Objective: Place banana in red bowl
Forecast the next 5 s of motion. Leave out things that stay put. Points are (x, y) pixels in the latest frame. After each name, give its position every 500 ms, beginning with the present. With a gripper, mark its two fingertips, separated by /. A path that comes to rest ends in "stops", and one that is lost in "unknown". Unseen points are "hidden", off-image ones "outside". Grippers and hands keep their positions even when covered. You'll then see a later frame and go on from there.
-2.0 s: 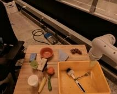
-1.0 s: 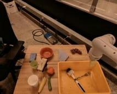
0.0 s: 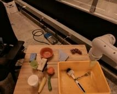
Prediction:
robot's right gripper: (91, 67)/(88, 56) (90, 66)/(86, 55) (79, 66)/(72, 56) (75, 69)/(66, 59) (71, 67)/(62, 58) (61, 68)/(50, 61) (55, 75)/(44, 68) (55, 75)/(43, 69) (52, 77)/(41, 71) (49, 79)/(38, 74) (48, 81)/(38, 75)

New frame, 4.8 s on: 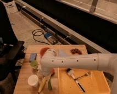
yellow banana: (42, 85) (42, 85) (42, 85) (42, 85) (42, 85) (42, 85) (42, 85) (40, 84) (42, 81) (44, 75) (48, 62)
robot's right gripper: (48, 81)/(38, 75) (49, 80)/(39, 74) (47, 81)/(38, 74) (45, 83)/(35, 76) (45, 83)/(36, 76) (45, 83)/(36, 76) (44, 84)/(36, 78) (41, 82)/(39, 81) (43, 80)/(42, 80) (47, 75)/(46, 74) (50, 62)/(50, 61)

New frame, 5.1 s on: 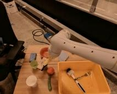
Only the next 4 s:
yellow banana: (48, 59) (52, 47) (54, 44) (52, 43) (51, 44) (49, 48) (48, 50) (48, 50) (48, 51)
robot's right gripper: (51, 59)/(50, 58) (54, 48)/(53, 47) (55, 44)/(54, 44) (54, 44)/(54, 44) (52, 45)/(52, 44) (52, 48)/(51, 47) (51, 52)/(47, 48) (51, 53)/(47, 47) (52, 53)/(47, 47)

